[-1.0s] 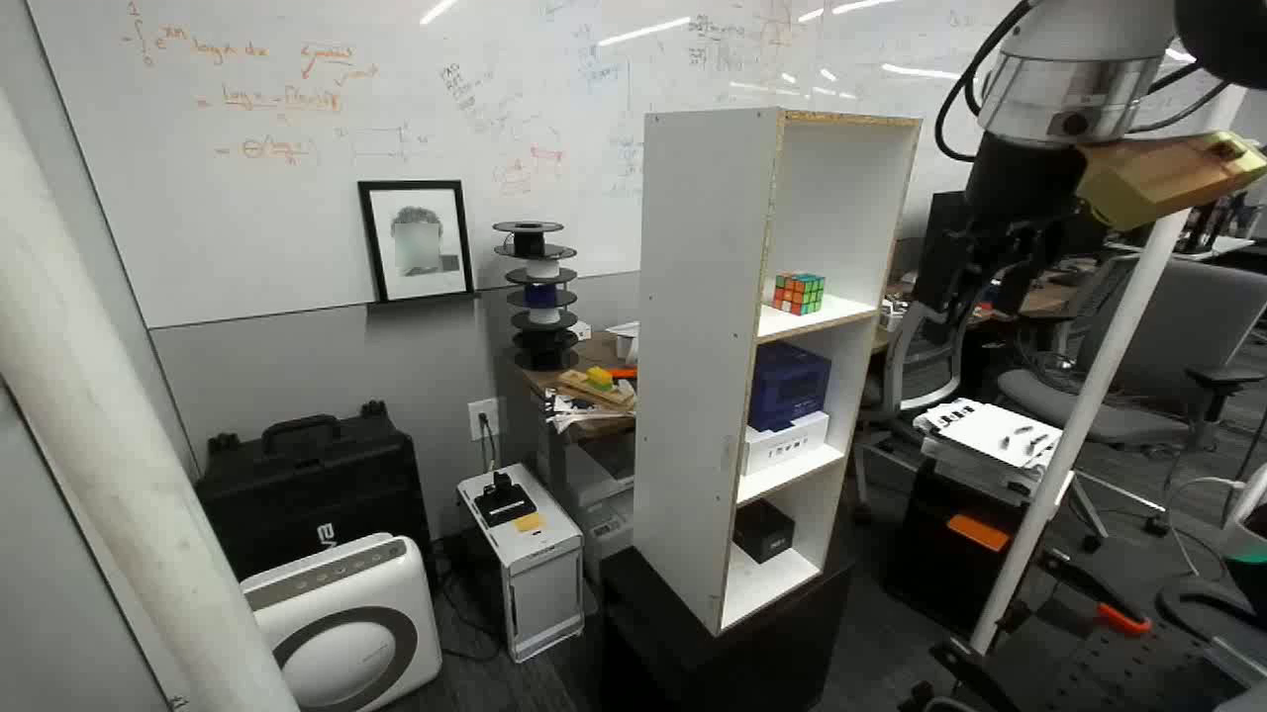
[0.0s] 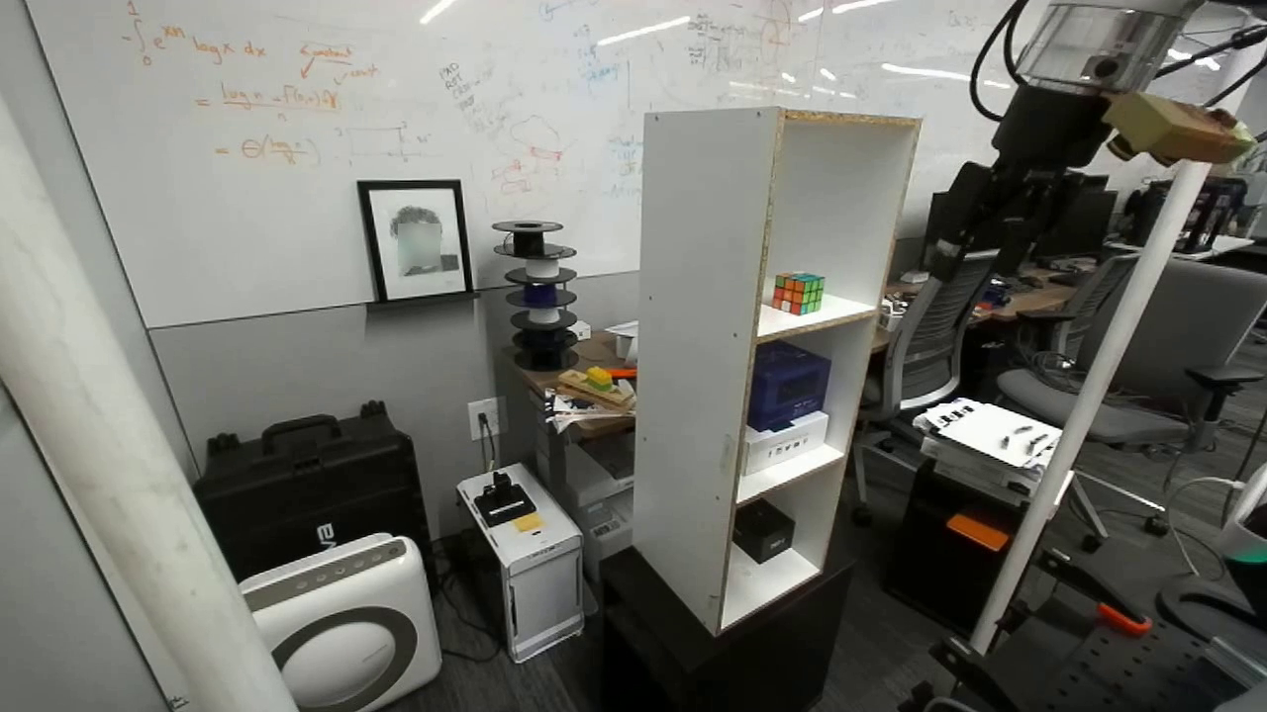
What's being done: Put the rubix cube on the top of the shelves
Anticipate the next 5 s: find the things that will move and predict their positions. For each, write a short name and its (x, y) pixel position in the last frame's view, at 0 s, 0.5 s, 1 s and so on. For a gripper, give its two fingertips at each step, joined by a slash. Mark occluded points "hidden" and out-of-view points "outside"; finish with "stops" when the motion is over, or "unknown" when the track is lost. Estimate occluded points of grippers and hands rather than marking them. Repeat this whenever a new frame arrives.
Rubik's cube: (798, 293) (798, 293) (798, 293) (794, 292) (789, 291) (789, 290) (807, 288) (862, 273) (928, 162) (927, 32) (883, 59)
gripper: (997, 275)/(941, 281) (980, 274)/(934, 274) (922, 299)/(877, 304) (859, 297)/(817, 303) (815, 290)/(773, 293) (804, 289)/(762, 289) (807, 296)/(777, 295) (877, 280)/(843, 278) (946, 173)/(909, 166) (945, 42)/(907, 25) (879, 82)/(844, 69)

